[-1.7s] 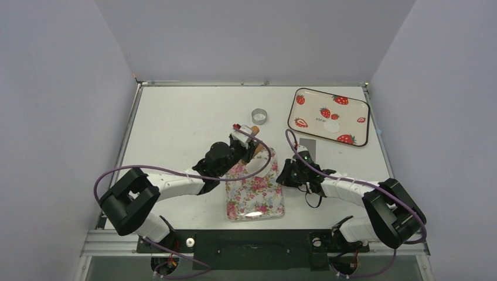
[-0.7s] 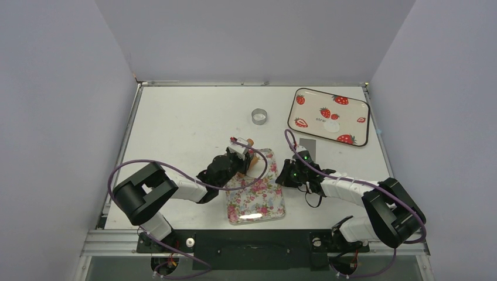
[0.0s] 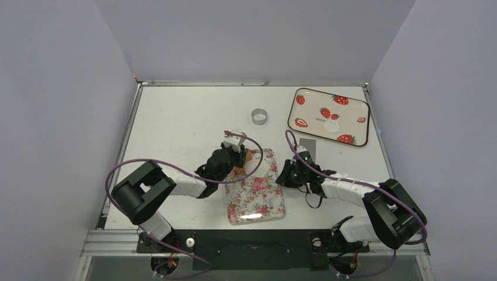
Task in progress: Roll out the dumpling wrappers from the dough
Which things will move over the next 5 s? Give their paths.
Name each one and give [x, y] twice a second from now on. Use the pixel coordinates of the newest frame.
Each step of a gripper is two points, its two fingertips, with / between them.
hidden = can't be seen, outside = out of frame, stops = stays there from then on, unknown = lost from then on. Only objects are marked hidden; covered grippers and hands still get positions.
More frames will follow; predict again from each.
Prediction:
wooden double-ended roller: [244, 151] [250, 153] [252, 154] [247, 154] [241, 153] [240, 158] [225, 148] [219, 152] [221, 161] [229, 168] [235, 175]
left gripper: [239, 156]/[246, 157] [246, 157]/[253, 157] [248, 157]/[255, 157] [242, 158]/[249, 158] [237, 156]/[244, 157] [237, 161]/[241, 156] [222, 151]/[228, 146] [215, 155]/[222, 149] [216, 162]/[222, 157] [222, 166]/[228, 161] [223, 169]/[229, 162]
right gripper: [276, 182]/[280, 178] [276, 182]/[280, 178] [277, 182]/[280, 178] [277, 182]/[280, 179] [278, 182]/[281, 179] [277, 179]/[281, 175] [277, 178]/[281, 169] [276, 177]/[281, 166] stops

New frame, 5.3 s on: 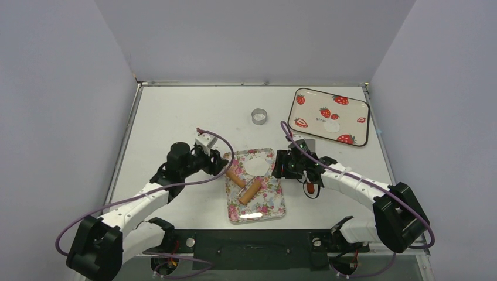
wooden double-ended roller: [238, 179] [239, 185] [241, 192] [242, 198] stops
metal ring cutter: [259, 116] [259, 116] [258, 116] [258, 116] [260, 125] [254, 150] [253, 161] stops
left gripper: [221, 169]/[228, 161] [218, 166]/[225, 157] [215, 163]/[223, 152] [213, 159]/[221, 148] [218, 152]/[226, 140] [232, 147]/[240, 138] [241, 159]/[246, 152] [244, 164]/[249, 157] [244, 165]/[250, 158] stops
right gripper: [273, 175]/[277, 163] [270, 156]/[274, 148] [266, 136]/[270, 132] [262, 116]/[266, 117] [263, 125]/[268, 125] [259, 149]/[263, 149] [258, 160]/[263, 159] [260, 161]/[265, 161] stops

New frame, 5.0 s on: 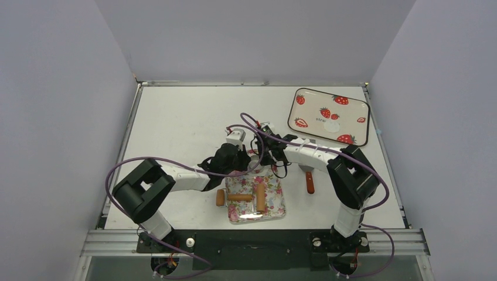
wooden double-ended roller: [242, 198] [241, 197] [240, 194] [239, 191] [239, 188] [238, 189] [238, 191] [237, 191] [238, 188] [236, 190] [234, 192]

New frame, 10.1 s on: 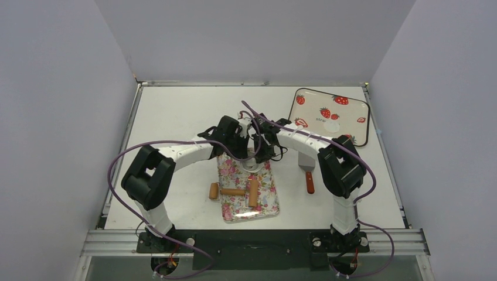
metal spatula with wooden handle: [308, 163] [308, 163] [308, 163] [308, 163] [298, 161] [288, 158] [278, 156] [271, 154] [276, 153] [277, 145] [277, 141]
left gripper: [241, 158]/[247, 155] [237, 159]/[243, 155] [235, 155]/[242, 151] [235, 154]/[241, 150] [250, 159]/[254, 152] [265, 164]/[269, 154] [279, 168]/[281, 156] [281, 166]/[284, 157] [280, 162]/[284, 156] [279, 153]/[284, 147] [279, 150]/[283, 143]
right gripper: [256, 161]/[260, 161] [256, 155]/[270, 158] [293, 161]/[309, 166] [295, 178]/[314, 184] [293, 176]/[308, 178] [292, 174]/[302, 172] [289, 171]/[296, 165] [282, 169]/[289, 162] [277, 148]/[289, 147] [278, 135]/[288, 129] [274, 136]/[279, 124]

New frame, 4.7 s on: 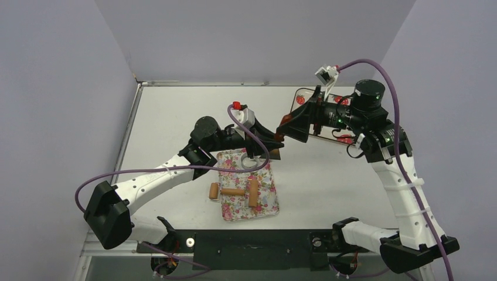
metal spatula with wooden handle: [277, 140] [275, 144] [271, 148] [270, 146] [270, 143] [270, 141] [267, 143] [268, 142] [270, 141] [271, 139] [274, 137]
left gripper: [279, 147]/[283, 140] [278, 149]/[282, 142] [269, 150]/[274, 143] [253, 154]/[259, 148] [237, 158]/[244, 154] [237, 162]/[243, 158] [237, 164]/[243, 159] [237, 165]/[244, 159] [239, 163]/[246, 156] [241, 162]/[250, 153] [245, 165]/[253, 157]
right gripper: [279, 130]/[287, 120] [273, 135]/[279, 125] [273, 131]/[281, 126] [273, 129]/[281, 129] [273, 127]/[280, 131] [273, 127]/[280, 133] [270, 129]/[277, 136] [271, 128]/[278, 136] [273, 126]/[279, 135] [275, 125]/[281, 133] [280, 122]/[286, 130]

